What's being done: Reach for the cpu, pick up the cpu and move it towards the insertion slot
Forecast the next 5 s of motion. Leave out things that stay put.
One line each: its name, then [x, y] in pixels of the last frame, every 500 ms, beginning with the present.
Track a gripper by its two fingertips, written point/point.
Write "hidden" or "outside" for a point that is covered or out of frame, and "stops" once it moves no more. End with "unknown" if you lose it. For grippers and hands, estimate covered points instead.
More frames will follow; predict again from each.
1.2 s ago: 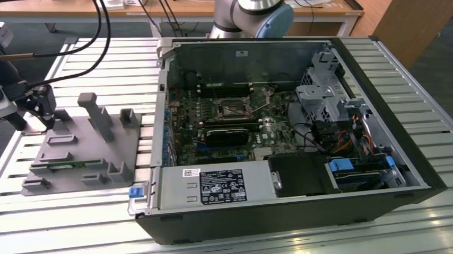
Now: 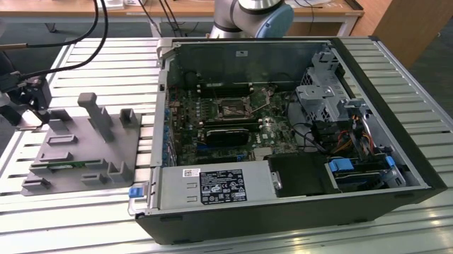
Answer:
silver square CPU: [30, 120] [28, 118] [27, 116] [25, 114] [23, 112] [21, 110] [19, 108] [17, 106] [15, 104] [13, 102] [12, 100]
gripper: [16, 123]/[45, 121] [14, 121]/[44, 119] [12, 119]/[42, 117] [10, 117]/[41, 115] [7, 115]/[39, 113] [5, 113]/[37, 111] [3, 111]/[36, 109] [1, 109]/[34, 107] [0, 107]/[33, 106] [0, 105]/[32, 104] [0, 103]/[30, 102]

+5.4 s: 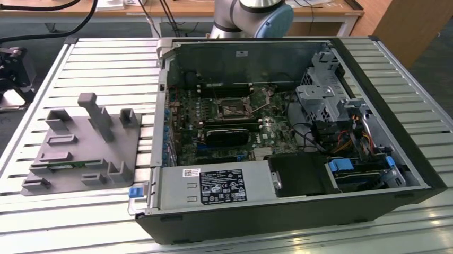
silver square CPU: [11, 99] [8, 97] [6, 94] [4, 91] [1, 88] hidden hidden hidden hidden hidden hidden
gripper: [0, 102]/[29, 100] [0, 99]/[27, 98] [0, 97]/[25, 95] [0, 94]/[23, 92] [0, 91]/[20, 89] [0, 88]/[18, 87] [0, 86]/[16, 84] [0, 83]/[14, 81] [0, 81]/[12, 79] outside outside

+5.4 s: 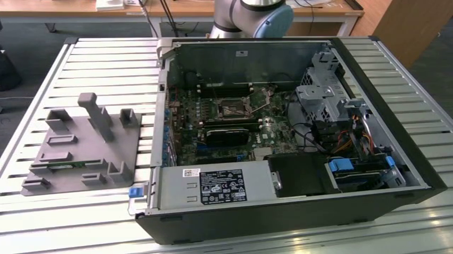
silver square CPU: hidden hidden hidden [0, 59] [4, 59] [8, 59] [11, 59] [17, 59] [22, 59] [27, 59] [32, 58]
gripper: outside outside [0, 62]/[11, 59] [0, 61]/[16, 59] [0, 61]/[21, 59] [0, 61]/[26, 59] [0, 61]/[31, 59] [2, 61]/[36, 59] [5, 60]/[41, 59] [10, 60]/[46, 59] [15, 60]/[51, 59]

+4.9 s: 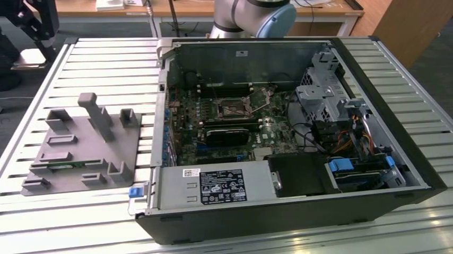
silver square CPU: [31, 59] [35, 58] [39, 58] [42, 58] [46, 58] [49, 58] [52, 57] [55, 57] [57, 57] [60, 57] [63, 57]
gripper: [14, 60]/[50, 59] [18, 60]/[55, 59] [22, 60]/[59, 59] [25, 60]/[61, 59] [29, 60]/[64, 59] [32, 60]/[67, 59] [35, 60]/[70, 59] [38, 59]/[73, 59] [41, 59]/[76, 59] [43, 59]/[79, 59] [46, 59]/[81, 59]

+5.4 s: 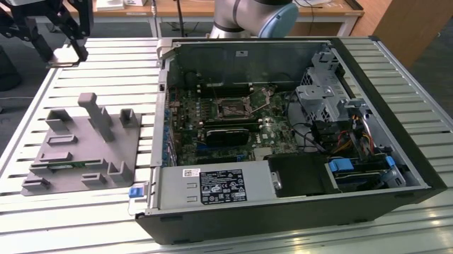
silver square CPU: [65, 56] [67, 56] [69, 56] [71, 56] [73, 56] [76, 56] [79, 56] [84, 56] [89, 56] [93, 55] [96, 55]
gripper: [48, 59]/[83, 59] [50, 59]/[85, 58] [52, 59]/[87, 58] [54, 59]/[89, 58] [57, 59]/[91, 58] [59, 59]/[94, 58] [63, 59]/[97, 58] [67, 59]/[101, 58] [73, 59]/[107, 57] [76, 59]/[110, 57] [79, 59]/[113, 57]

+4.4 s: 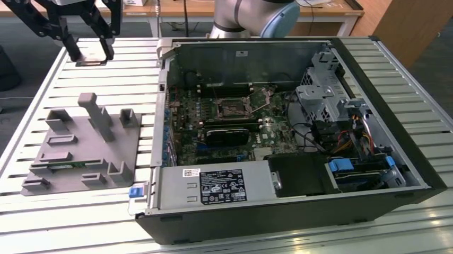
silver square CPU: [92, 55] [95, 55] [99, 55] [103, 55] [106, 55] [110, 54] [113, 54] [116, 53] [120, 53] [123, 52] [125, 52]
gripper: [76, 59]/[110, 57] [79, 59]/[113, 57] [82, 58]/[116, 57] [86, 58]/[120, 56] [90, 58]/[123, 56] [93, 57]/[127, 56] [97, 57]/[130, 56] [100, 57]/[133, 56] [104, 56]/[137, 55] [107, 56]/[140, 55] [109, 56]/[142, 54]

